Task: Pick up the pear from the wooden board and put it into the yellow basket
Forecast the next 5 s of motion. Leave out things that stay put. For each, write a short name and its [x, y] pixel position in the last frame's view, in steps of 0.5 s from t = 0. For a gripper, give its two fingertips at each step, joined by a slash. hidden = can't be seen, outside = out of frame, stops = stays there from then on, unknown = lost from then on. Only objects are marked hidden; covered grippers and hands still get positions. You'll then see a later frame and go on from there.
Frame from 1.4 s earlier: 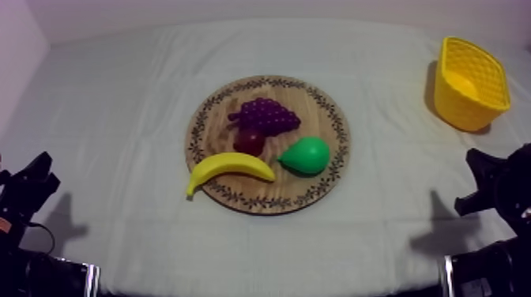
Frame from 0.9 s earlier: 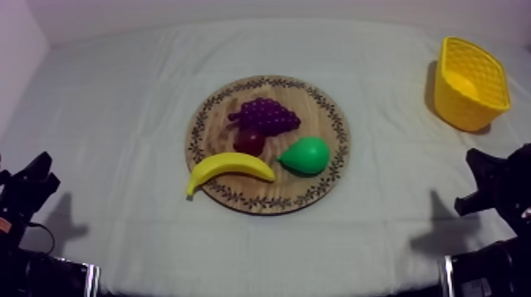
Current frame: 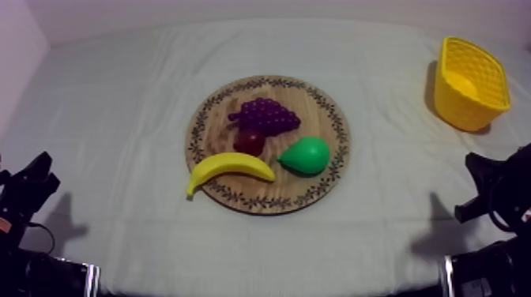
green pear: [306, 156] [306, 156] [306, 156] [306, 156] [306, 156] [306, 156] [306, 156] [304, 154] [306, 148] [328, 110] [396, 32]
robot's right gripper: [476, 156]/[476, 156] [487, 122]/[487, 122] [478, 64]/[479, 64] [411, 66]/[412, 66] [363, 110]/[365, 97] [350, 146]/[355, 91] [314, 150]/[321, 102] [300, 160]/[308, 119] [309, 161]/[315, 128] [328, 137]/[335, 108] [396, 41]/[415, 23]

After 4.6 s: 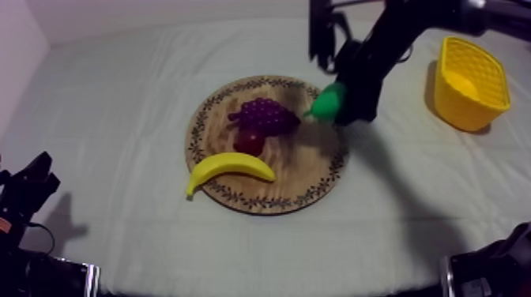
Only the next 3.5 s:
green pear: [333, 101] [412, 14] [442, 27] [469, 49] [477, 93] [468, 84] stops
robot's right gripper: [336, 120]/[345, 92] [412, 32]/[433, 18] [464, 45]/[487, 40] [464, 48]/[488, 44] [469, 47]/[496, 42] [456, 36]/[484, 28] [474, 87]/[486, 81] [473, 131]/[474, 130]

